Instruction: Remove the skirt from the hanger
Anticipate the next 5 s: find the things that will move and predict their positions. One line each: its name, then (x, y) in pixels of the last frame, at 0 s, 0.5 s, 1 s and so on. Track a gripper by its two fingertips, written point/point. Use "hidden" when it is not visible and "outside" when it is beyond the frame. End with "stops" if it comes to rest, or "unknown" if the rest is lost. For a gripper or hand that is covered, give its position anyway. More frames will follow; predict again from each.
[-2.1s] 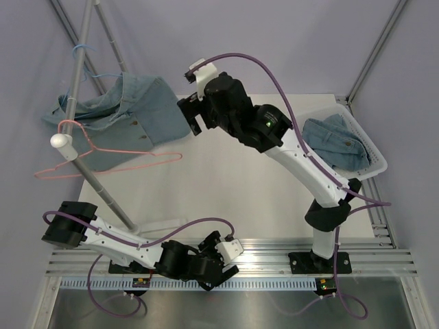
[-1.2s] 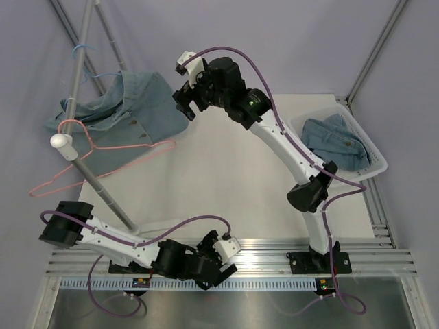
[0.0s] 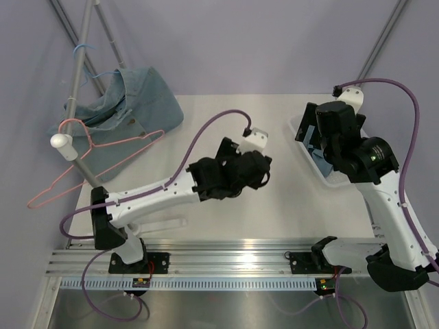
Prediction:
light blue denim skirt: (117, 122) (117, 122) (116, 122) (115, 122) (115, 122) (115, 122) (115, 123) (119, 128) (124, 136) (127, 142) (130, 144)
blue wire hanger: (97, 84) (97, 84) (97, 84) (97, 84) (97, 84) (97, 84) (97, 84) (99, 89) (100, 98) (100, 107) (100, 111)
robot's left gripper: (227, 159)/(253, 170) (197, 97)/(225, 103) (154, 85)/(178, 85) (127, 86)/(149, 83) (121, 86)/(142, 82) (120, 86)/(140, 83) (134, 94)/(135, 94) (141, 103)/(142, 103) (150, 120)/(151, 120) (146, 127)/(147, 127) (145, 129)/(146, 129)
robot's right gripper: (305, 128)/(336, 136) (306, 150)/(335, 159) (305, 157)/(333, 165) (299, 160)/(327, 166) (296, 158)/(324, 163) (296, 161)/(325, 165) (296, 161)/(324, 164) (271, 152)/(297, 151) (230, 116)/(250, 107) (204, 101)/(220, 91) (192, 105)/(208, 94)

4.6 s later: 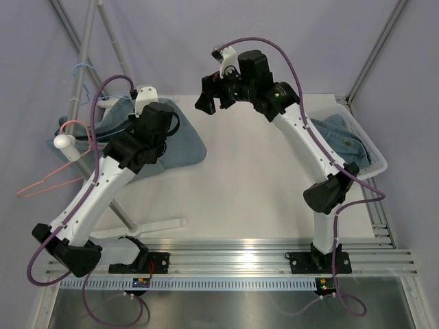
light blue denim skirt: (129, 143) (130, 145) (130, 147) (131, 147) (132, 147) (132, 144) (129, 142) (127, 145) (124, 151) (147, 154) (190, 157)
blue wire hanger: (100, 108) (100, 112) (99, 115) (98, 115) (98, 113) (98, 109) (96, 109) (93, 115) (94, 121) (121, 121) (169, 118)
robot's left gripper: (146, 129)/(148, 128) (143, 130)/(145, 130) (140, 133)/(141, 133) (140, 134)/(141, 134) (139, 134)/(140, 134) (127, 136)/(158, 132) (136, 131)/(166, 130) (143, 128)/(172, 130) (147, 129)/(175, 132) (154, 129)/(182, 135) (181, 123)/(203, 133)
robot's right gripper: (196, 106)/(213, 95) (190, 103)/(203, 90) (179, 114)/(187, 98) (167, 124)/(173, 108) (159, 122)/(160, 117) (157, 121)/(157, 121) (150, 117)/(150, 117) (141, 110)/(141, 110) (142, 115)/(142, 115) (158, 123)/(158, 123) (211, 128)/(211, 128)

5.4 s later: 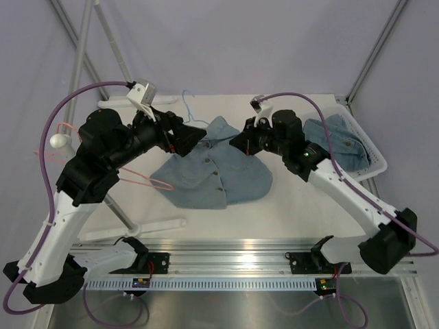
light blue denim skirt: (211, 168) (246, 189) (250, 201) (251, 202) (251, 202) (248, 200) (233, 191) (224, 184) (216, 182) (210, 183) (206, 184)
blue wire hanger: (197, 130) (232, 143) (240, 154) (240, 155) (242, 156) (240, 155) (227, 149) (220, 147) (213, 148) (206, 149) (203, 150)
robot's left gripper: (184, 119)/(206, 130) (187, 120)/(207, 129) (209, 133)/(229, 141) (216, 133)/(238, 138) (234, 136)/(243, 138) (241, 136)/(241, 136) (228, 126)/(228, 126) (224, 125)/(224, 125) (216, 125)/(216, 126) (207, 127)/(207, 127) (204, 128)/(205, 128)
robot's right gripper: (232, 141)/(232, 141) (281, 175)/(281, 175) (284, 185)/(284, 185) (286, 187)/(286, 187) (289, 189)/(289, 189) (288, 190)/(292, 188) (281, 191)/(292, 187) (279, 196)/(289, 193) (285, 191)/(302, 186) (267, 193)/(285, 183) (269, 190)/(279, 183)

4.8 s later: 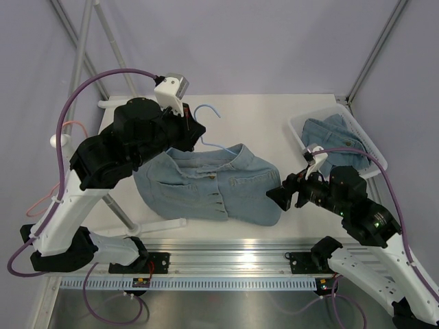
light blue denim skirt: (207, 184) (205, 184) (216, 184) (248, 188) (275, 204) (329, 264) (321, 255) (313, 139) (340, 111) (349, 140) (353, 109)
blue wire hanger: (203, 149) (203, 150) (206, 152) (222, 149) (228, 153) (209, 163) (212, 160) (208, 165) (208, 169) stops
robot's left gripper: (204, 128)/(204, 128) (205, 129)/(205, 129) (205, 130)/(205, 130) (213, 130)/(213, 130) (222, 134)/(222, 135) (202, 132)/(202, 132) (207, 126)/(207, 126) (205, 132)/(206, 132) (205, 138)/(205, 139) stops
robot's right gripper: (267, 192)/(282, 182) (270, 188)/(273, 186) (278, 184)/(278, 184) (314, 188)/(314, 188) (344, 203)/(344, 203) (400, 219)/(400, 219) (350, 190)/(350, 190) (314, 102)/(314, 102) (384, 59)/(384, 59) (384, 64)/(384, 64) (388, 53)/(388, 53)

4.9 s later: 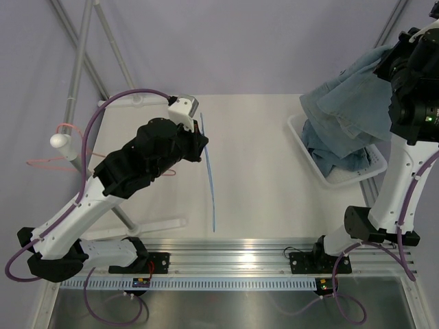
light blue denim skirt: (354, 106) (345, 129) (354, 130) (357, 134) (348, 137) (343, 139) stops
blue wire hanger: (209, 171) (209, 171) (210, 172) (210, 174) (213, 176) (213, 178) (214, 179) (215, 176) (217, 161) (214, 156) (212, 152)
robot's left gripper: (207, 139)/(207, 139) (208, 139)/(208, 139) (209, 141)/(209, 141) (208, 142)/(208, 143) (215, 146)/(215, 146) (215, 146)/(215, 146) (214, 149)/(214, 149) (215, 146)/(215, 146) (217, 128)/(217, 128) (211, 122)/(212, 122) (209, 123)/(214, 124)
robot's right gripper: (388, 54)/(388, 54) (373, 69)/(373, 69) (390, 81)/(390, 81) (408, 71)/(408, 71) (354, 95)/(354, 95) (343, 99)/(343, 99) (343, 133)/(346, 135) (325, 123)/(350, 132) (257, 156)/(276, 153) (230, 192)/(247, 184) (233, 193)/(233, 193)

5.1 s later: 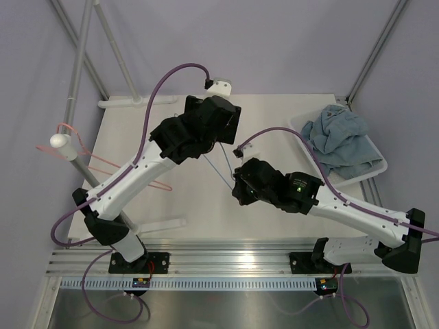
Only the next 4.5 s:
blue wire hanger: (212, 152) (224, 139) (178, 130) (123, 121) (91, 114) (83, 128) (87, 123) (88, 124) (86, 132) (93, 129)
robot's left gripper: (198, 121)/(227, 128) (193, 116)/(223, 123) (215, 113)/(229, 131) (241, 126)/(255, 144) (247, 129)/(260, 149) (248, 129)/(261, 150) (247, 131)/(261, 151) (242, 129)/(259, 149) (236, 132)/(258, 149) (223, 164)/(247, 176)
robot's right gripper: (235, 192)/(235, 192) (248, 189)/(248, 189) (217, 170)/(217, 170) (177, 154)/(177, 154) (154, 150)/(154, 150) (150, 162)/(150, 162) (157, 174)/(167, 159) (180, 145)/(201, 133) (233, 167)/(257, 162) (271, 187)/(296, 193)

